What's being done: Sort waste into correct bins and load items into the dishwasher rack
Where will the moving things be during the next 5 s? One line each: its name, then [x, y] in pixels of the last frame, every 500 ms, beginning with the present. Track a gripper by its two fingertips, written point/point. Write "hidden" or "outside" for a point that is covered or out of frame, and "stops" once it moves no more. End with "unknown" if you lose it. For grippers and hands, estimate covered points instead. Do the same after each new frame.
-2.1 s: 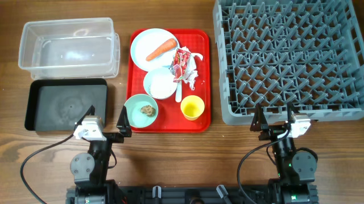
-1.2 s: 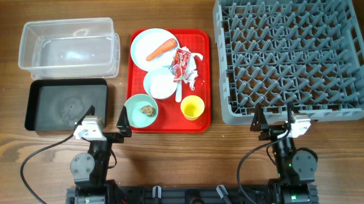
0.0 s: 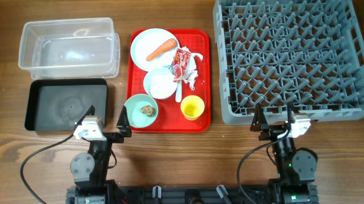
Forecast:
red snack wrapper: [180, 63] [180, 63] [180, 63] [180, 63] [180, 63] [180, 63] [180, 63] [180, 64] [180, 64] [179, 62] [160, 52]
large crumpled white napkin: [187, 70] [187, 70] [187, 70] [187, 70] [187, 70] [187, 70] [187, 70] [187, 70] [187, 70] [186, 68] [166, 49]
robot's left gripper: [90, 107]/[120, 107] [90, 107]/[120, 107] [90, 107]/[120, 107] [90, 107]/[120, 107] [90, 107]/[120, 107] [88, 99]/[119, 101] [108, 30]/[141, 30] [174, 50]/[199, 55] [165, 58]/[188, 61] [178, 60]/[179, 60] [179, 38]/[179, 38]
robot's right gripper: [258, 104]/[287, 102] [258, 104]/[287, 102] [258, 104]/[287, 102] [258, 104]/[287, 102] [259, 103]/[288, 102] [272, 97]/[303, 94] [272, 54]/[310, 51] [254, 64]/[285, 64] stops

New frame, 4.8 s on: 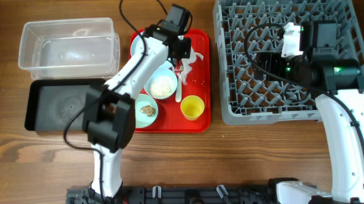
red snack wrapper: [179, 61] [133, 39] [85, 49] [80, 56] stops
large crumpled white napkin: [185, 65] [138, 26] [77, 47] [64, 50] stops
robot's left gripper: [179, 49]/[179, 49] [140, 15]/[140, 15] [54, 32]/[73, 23] [59, 35]/[84, 21] [148, 22]/[175, 25] [173, 48]/[193, 52] [177, 53]/[187, 56] [177, 59]/[184, 61] [179, 58]/[183, 59] [181, 55]/[181, 55] [179, 40]/[179, 40]

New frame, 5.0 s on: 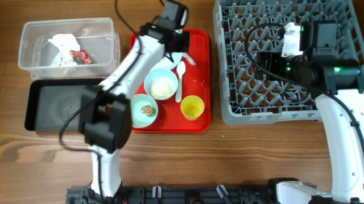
small twisted white tissue: [184, 53] [134, 50] [124, 50] stops
robot's left gripper: [179, 40]/[179, 40] [81, 2]/[81, 2] [86, 24]/[100, 20] [115, 23]/[135, 22] [123, 27]/[142, 27] [125, 31]/[140, 31] [126, 36]/[138, 36] [123, 35]/[134, 35] [122, 36]/[129, 35] [125, 38]/[134, 37] [128, 40]/[134, 40]

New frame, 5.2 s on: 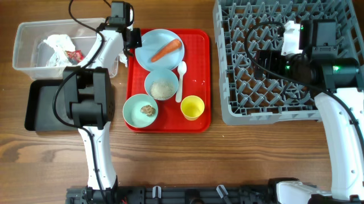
red snack wrapper: [76, 57] [76, 57] [76, 57] [76, 57] [77, 57] [85, 59] stops
small twisted white tissue: [125, 52] [125, 52] [125, 38] [109, 39] [88, 49] [88, 54] stops
orange carrot: [167, 50] [167, 50] [167, 50] [167, 50] [167, 50] [167, 50] [167, 50] [167, 50] [167, 50] [166, 45] [150, 24]
robot's left gripper: [129, 40]/[132, 40] [131, 39]/[131, 39] [125, 18]/[125, 18] [103, 3]/[103, 3] [62, 32]/[82, 26] [68, 19]/[99, 13] [129, 19]/[157, 26] [151, 37]/[172, 46] [158, 48]/[172, 55] [164, 51]/[166, 51] [146, 25]/[148, 25]

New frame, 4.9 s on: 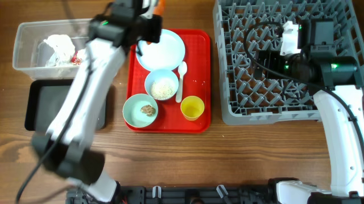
orange carrot: [155, 18] [114, 59] [98, 82] [83, 104] [79, 107] [76, 112] stops
light blue bowl: [162, 84] [162, 84] [162, 84] [162, 84] [162, 84] [162, 84] [162, 84] [162, 84] [162, 84] [157, 83] [133, 85]
white rice: [162, 88] [162, 88] [162, 88] [162, 88] [162, 88] [162, 88] [162, 88] [162, 88] [162, 88] [157, 88] [133, 90]
robot's left gripper: [151, 23]/[154, 24] [105, 54]/[108, 53] [69, 97]/[71, 94] [73, 111]/[75, 103] [67, 96]/[86, 78] [142, 64]/[168, 66] [170, 70]/[188, 75] [174, 81]/[179, 82] [175, 84]/[178, 84] [177, 83]/[177, 83] [176, 77]/[176, 77]
robot's right gripper: [252, 63]/[283, 63] [252, 63]/[283, 64] [252, 65]/[282, 65] [252, 66]/[282, 67] [252, 65]/[282, 66] [246, 59]/[274, 59] stops

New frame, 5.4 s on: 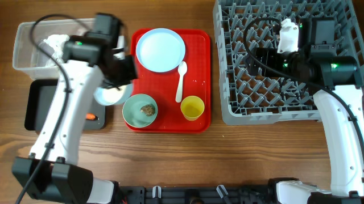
light blue bowl: [113, 87] [74, 100] [78, 91] [74, 83] [66, 81] [69, 85] [143, 56] hidden hidden hidden [162, 84]
white rice: [113, 92] [69, 105] [75, 99] [77, 101] stops
robot's left gripper: [128, 78]/[128, 78] [78, 88]/[78, 88] [73, 82]/[73, 82] [62, 76]/[62, 76] [55, 75]/[55, 75] [59, 78]/[59, 78] [153, 55]/[153, 55] [175, 86]/[175, 86] [157, 84]/[174, 89] [151, 109]/[169, 111] [157, 116]/[162, 116]

